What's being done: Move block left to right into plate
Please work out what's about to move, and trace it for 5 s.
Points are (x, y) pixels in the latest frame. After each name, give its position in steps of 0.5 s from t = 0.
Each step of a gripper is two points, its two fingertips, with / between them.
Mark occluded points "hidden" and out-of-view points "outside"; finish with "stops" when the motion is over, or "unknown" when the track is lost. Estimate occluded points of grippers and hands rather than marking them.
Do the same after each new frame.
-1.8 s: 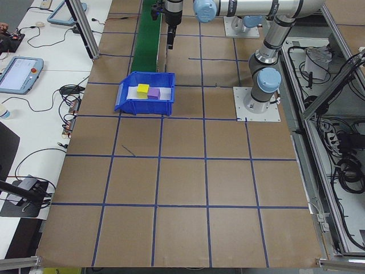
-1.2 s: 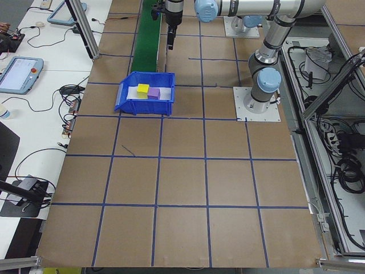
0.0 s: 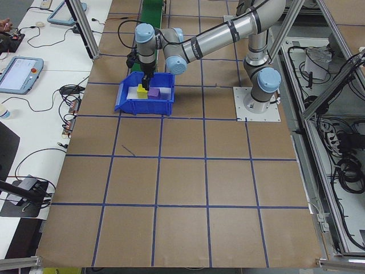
purple block: (153, 94) (153, 94) (153, 94) (152, 92) (151, 89) (149, 86) (149, 71) (149, 54) (148, 60) (148, 64) (149, 60)
robot's left gripper: (147, 88)/(152, 77) (154, 95)/(158, 83) (155, 97)/(158, 85) (153, 97)/(157, 85) (154, 96)/(155, 93) (150, 91)/(151, 88) (148, 64)/(149, 61) (149, 53)/(150, 50) (147, 61)/(151, 55) (145, 66)/(152, 56) (141, 64)/(148, 54)

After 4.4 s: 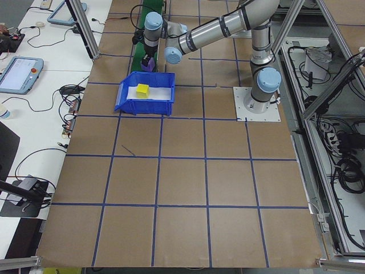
purple block: (148, 64) (149, 61) hidden hidden hidden hidden (151, 42) (151, 40) (152, 38) hidden hidden
yellow block: (143, 91) (143, 91) (143, 91) (143, 91) (143, 91) (143, 91) (143, 91) (138, 80) (132, 68) (136, 66) (140, 64)
robot's left gripper: (145, 66)/(153, 56) (142, 64)/(149, 54) (134, 74)/(141, 64) (133, 88)/(140, 77) (137, 94)/(143, 83) (138, 95)/(144, 84) (140, 95)/(143, 89) (138, 92)/(140, 89) (131, 70)/(133, 67) (135, 53)/(138, 50) (141, 58)/(144, 55)

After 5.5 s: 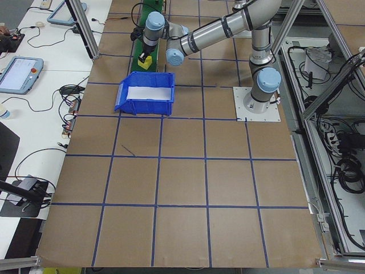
purple block: hidden hidden hidden hidden hidden (153, 13) (152, 5) hidden hidden hidden hidden
yellow block: (145, 62) (147, 63) (148, 62) (148, 59) (148, 55) (149, 51) (149, 47) (150, 43) (150, 40) (151, 37) (151, 34)
robot's left gripper: (143, 61)/(146, 58) (143, 63)/(150, 54) (142, 62)/(151, 53) (143, 56)/(152, 48) (159, 50)/(168, 42) (168, 56)/(174, 46) (175, 58)/(178, 47) (180, 56)/(181, 45) (183, 49)/(183, 38) stops
robot's right gripper: (157, 4)/outside (155, 6)/(158, 2) (153, 7)/(157, 3) (151, 13)/(155, 8) (151, 17)/(154, 12) (153, 18)/(154, 15) (152, 11)/(153, 8) outside outside outside outside

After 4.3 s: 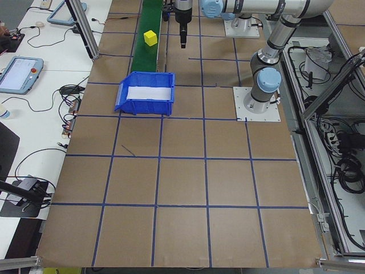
yellow block: (151, 38) (151, 35) (151, 32) (152, 29) (152, 26) (152, 23) (153, 21) (153, 18) hidden hidden hidden
robot's right gripper: outside outside outside outside outside (154, 6)/(150, 0) (153, 14)/(150, 8) (153, 19)/(150, 13) (156, 20)/(154, 18) (154, 13)/(153, 11) outside

